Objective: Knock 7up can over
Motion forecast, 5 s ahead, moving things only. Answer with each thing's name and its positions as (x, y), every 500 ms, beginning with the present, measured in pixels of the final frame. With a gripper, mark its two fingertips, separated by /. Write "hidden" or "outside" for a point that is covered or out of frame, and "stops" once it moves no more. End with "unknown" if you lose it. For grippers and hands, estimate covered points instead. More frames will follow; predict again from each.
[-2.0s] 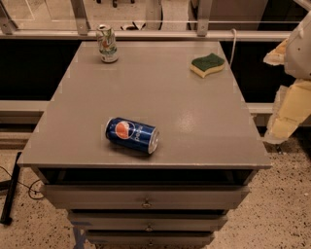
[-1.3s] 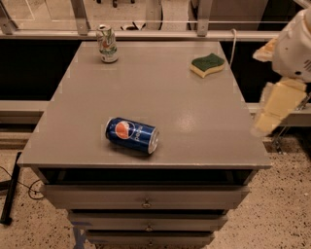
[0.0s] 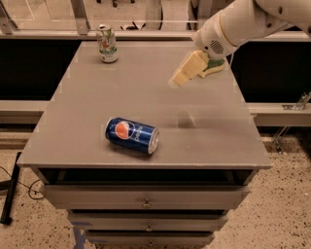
white and green 7up can: (107, 44) (107, 44) (107, 44) (107, 44) (107, 44) (107, 44) (107, 44) (109, 44) (116, 43) (123, 42) (137, 45)
robot gripper: (172, 85)/(192, 36) (156, 78)/(181, 35) (140, 70)/(163, 35) (126, 61)/(143, 34) (111, 52)/(122, 34) (102, 50)/(113, 33) (94, 48)/(104, 32) (98, 45)/(102, 36) (105, 43)/(109, 35) (113, 42)/(117, 34) (128, 46)/(131, 37)

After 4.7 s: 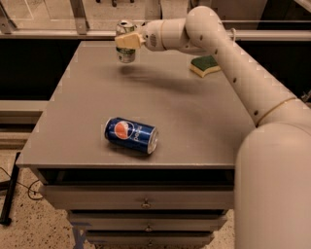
white and green 7up can: (125, 42) (143, 47) (154, 53) (161, 59) (158, 65) (151, 71) (143, 73) (136, 74) (133, 80) (131, 85) (130, 84)
robot gripper: (116, 41)/(119, 34) (134, 48)/(137, 38) (146, 57)/(147, 45) (155, 68)/(153, 52) (156, 76)/(149, 58) (151, 81)/(140, 63) (144, 84)/(132, 65) (137, 87)/(124, 66) (141, 92)/(116, 61) (149, 96)/(112, 56) (152, 96)/(112, 59)

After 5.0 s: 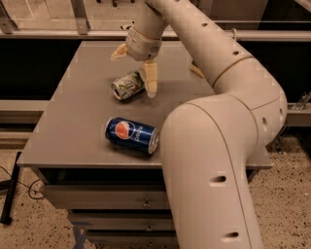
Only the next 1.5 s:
robot gripper: (152, 96)/(112, 59) (157, 96)/(117, 61) (163, 97)/(121, 64) (169, 97)/(139, 55)

